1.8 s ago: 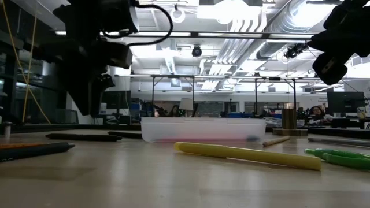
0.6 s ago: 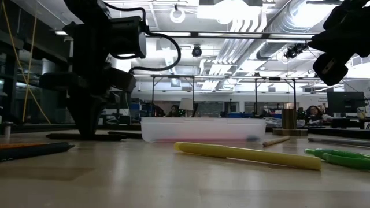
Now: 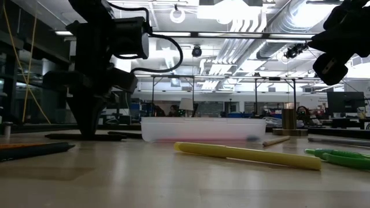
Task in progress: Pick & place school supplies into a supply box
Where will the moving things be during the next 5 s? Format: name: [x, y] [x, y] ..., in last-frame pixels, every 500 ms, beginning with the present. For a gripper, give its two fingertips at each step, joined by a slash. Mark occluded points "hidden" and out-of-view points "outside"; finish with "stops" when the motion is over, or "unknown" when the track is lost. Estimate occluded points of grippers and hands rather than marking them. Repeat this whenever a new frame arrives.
black pen: [83, 138] [80, 116] [104, 43] hidden hidden hidden hidden hidden [173, 36] [182, 49] [196, 55]
robot's left gripper: [88, 144]/[87, 144] [84, 116]/[84, 116] [102, 50]/[102, 49] outside outside outside outside outside [176, 32]/[176, 29] [187, 47]/[187, 46] [200, 55]/[200, 54]

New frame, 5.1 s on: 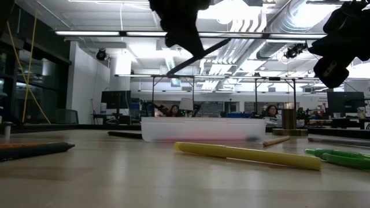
black pen: [198, 57] [197, 87] [199, 112] [200, 121] [199, 131] [198, 138] stops
robot's left gripper: [203, 56]/[203, 55] [201, 86]/[201, 86] [203, 114]/[204, 114] [205, 123]/[205, 123] [205, 124]/[205, 122] [213, 112]/[215, 109] [212, 75]/[213, 72] [184, 72]/[185, 69] [186, 39]/[187, 35] [183, 36]/[184, 31] [163, 30]/[164, 23]
robot's right gripper: [311, 46]/[311, 48] [311, 47]/[311, 48] [311, 48]/[310, 49] [306, 52]/[305, 53] [306, 52]/[305, 53] [306, 52]/[305, 53] [306, 52]/[305, 53] [306, 52]/[305, 53] [308, 51]/[307, 52] [309, 52]/[308, 53] [311, 55]/[310, 56]

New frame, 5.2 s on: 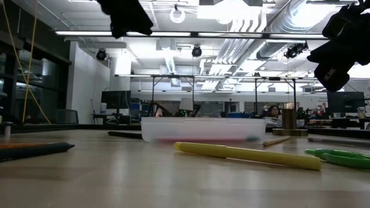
robot's left gripper: [152, 33]/[153, 25] [127, 43]/[125, 34] [110, 46]/[107, 37] [97, 50]/[92, 41] [90, 46]/[83, 35] [87, 45]/[79, 35] [87, 46]/[79, 35] [92, 41]/[84, 30] [91, 46]/[82, 35] [90, 50]/[80, 39] [90, 52]/[80, 42]
robot's right gripper: [310, 55]/[310, 56] [313, 64]/[313, 65] [318, 73]/[318, 74] [337, 67]/[337, 68] [332, 102]/[332, 102] [331, 123]/[332, 124] [336, 126]/[337, 127] [330, 126]/[331, 126] [335, 126]/[336, 126] [330, 126]/[335, 127] [323, 125]/[334, 128]

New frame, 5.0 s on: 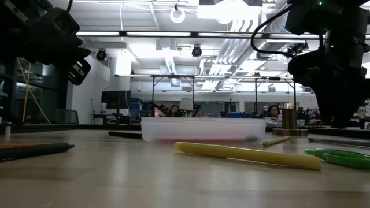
gray pen: [342, 142] [342, 142] [342, 142] [344, 142] [345, 142] [343, 136] [334, 111] [319, 62] hidden hidden hidden
robot's left gripper: [90, 52]/[80, 42] [90, 57]/[81, 46] [90, 57]/[81, 47] [89, 60]/[81, 50] [89, 60]/[81, 50] [89, 61]/[80, 51] [89, 61]/[80, 51] [87, 66]/[78, 56] stops
robot's right gripper: [323, 125]/[334, 128] [332, 135]/[343, 138] [342, 153]/[352, 153] [346, 154]/[350, 154] [349, 153]/[349, 153] [341, 143]/[341, 143] [327, 120]/[327, 120] [277, 54]/[277, 54] outside outside outside

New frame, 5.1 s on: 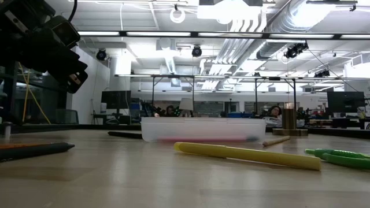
gray pen: hidden hidden hidden [215, 9] [195, 26] [192, 40] [195, 47] [199, 62] [199, 75] [200, 88] [201, 101]
robot's left gripper: [86, 67]/[77, 57] [86, 67]/[77, 57] [86, 67]/[77, 57] [86, 67]/[77, 57] [86, 67]/[78, 57] [86, 67]/[78, 57] [86, 67]/[78, 57] [86, 47]/[74, 37] [96, 57]/[87, 49] stops
robot's right gripper: outside outside outside outside [189, 28]/[189, 28] [189, 40]/[189, 40] [189, 45]/[189, 45] [194, 59]/[194, 59] [195, 86]/[195, 86] [197, 102]/[197, 102] [197, 102]/[197, 102]

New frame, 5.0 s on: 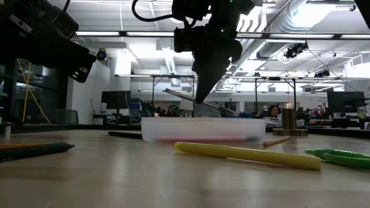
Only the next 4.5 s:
gray pen: [201, 102] [205, 114] [210, 125] [209, 128] [209, 135] stops
robot's right gripper: [197, 102]/[197, 102] [206, 118]/[206, 118] [205, 125]/[205, 125] [203, 125]/[203, 125] [202, 124]/[201, 124] [206, 118]/[204, 118] [222, 70]/[220, 72] [274, 62]/[267, 65] [285, 61]/[276, 63] [276, 66]/[268, 68]

